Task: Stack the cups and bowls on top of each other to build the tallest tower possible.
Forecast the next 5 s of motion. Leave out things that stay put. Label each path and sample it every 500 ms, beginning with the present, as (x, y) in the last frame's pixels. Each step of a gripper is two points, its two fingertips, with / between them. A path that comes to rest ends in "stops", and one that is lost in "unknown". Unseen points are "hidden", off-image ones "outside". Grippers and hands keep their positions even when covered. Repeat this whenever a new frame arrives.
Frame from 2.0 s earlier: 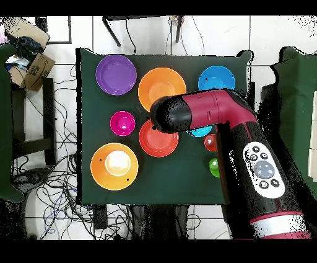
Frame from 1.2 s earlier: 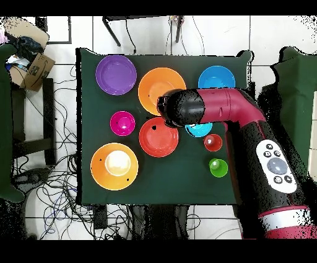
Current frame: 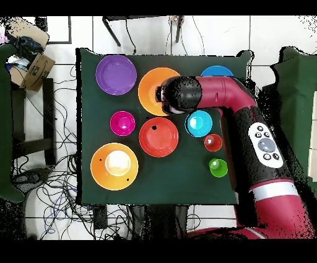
gripper: (165, 93)/(176, 93) (165, 87)/(175, 88) (166, 73)/(176, 74) (177, 68)/(187, 69) (189, 64)/(199, 65) (198, 59)/(208, 58) (196, 61)/(206, 61) (195, 63)/(205, 63) (198, 70)/(208, 70) (203, 76)/(212, 75) (202, 79)/(211, 77)

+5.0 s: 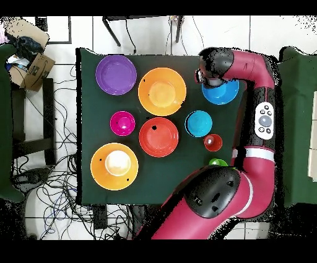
blue bowl: (220, 86) (221, 84) (224, 80) (226, 76) (223, 73) (218, 75) (216, 75) (206, 96) (206, 121) (210, 132) (207, 132)
gripper: (201, 79)/(210, 78) (197, 80)/(205, 79) (207, 78)/(207, 78) (209, 77)/(209, 77) (205, 78)/(205, 78) (200, 78)/(200, 78) (195, 77)/(195, 77) (182, 93)/(182, 93) (182, 118)/(182, 118) (188, 132)/(188, 132) (185, 129)/(185, 129)

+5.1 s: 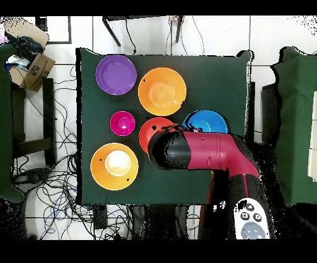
blue bowl: (207, 131) (199, 128) (198, 118) (200, 107) (201, 106) (203, 114) (205, 116) (205, 119) (203, 123) (202, 125) (206, 126)
gripper: (185, 129)/(185, 129) (178, 125)/(178, 125) (176, 116)/(176, 116) (179, 105)/(179, 105) (180, 104)/(180, 104) (182, 112)/(182, 112) (185, 113)/(185, 113) (185, 116)/(185, 116) (183, 122)/(183, 122) (182, 124)/(182, 124) (186, 122)/(186, 122)

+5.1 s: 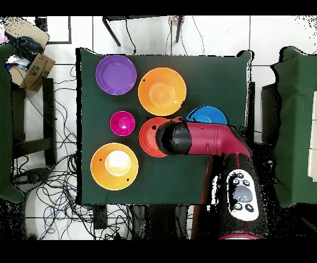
gripper: (187, 122)/(187, 122) (188, 124)/(188, 124) (186, 124)/(186, 124) (186, 124)/(186, 124) (180, 124)/(191, 124) (180, 123)/(191, 124) (181, 121)/(192, 122) (184, 116)/(195, 117) (180, 115)/(191, 116) (171, 108)/(183, 110) (163, 101)/(175, 102)

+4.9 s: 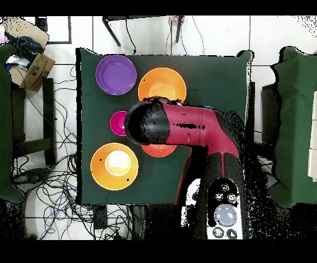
gripper: (166, 103)/(178, 104) (152, 94)/(164, 95) (135, 81)/(147, 81) (129, 63)/(141, 63) (138, 46)/(149, 48) (139, 40)/(150, 42) (136, 36)/(147, 38) (136, 36)/(147, 38) (137, 36)/(147, 38) (138, 39)/(148, 41) (139, 43)/(149, 45)

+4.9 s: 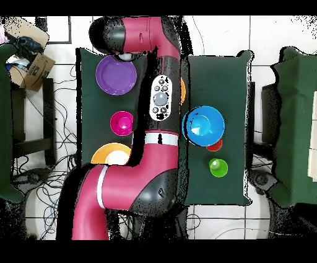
gripper: (139, 43)/(149, 45) (137, 43)/(147, 45) (134, 45)/(144, 47) (133, 44)/(143, 47) (133, 47)/(142, 50) (133, 56)/(142, 59) (136, 68)/(145, 70) (133, 66)/(142, 69) (134, 71)/(143, 74) (133, 72)/(142, 75) (132, 71)/(140, 74)

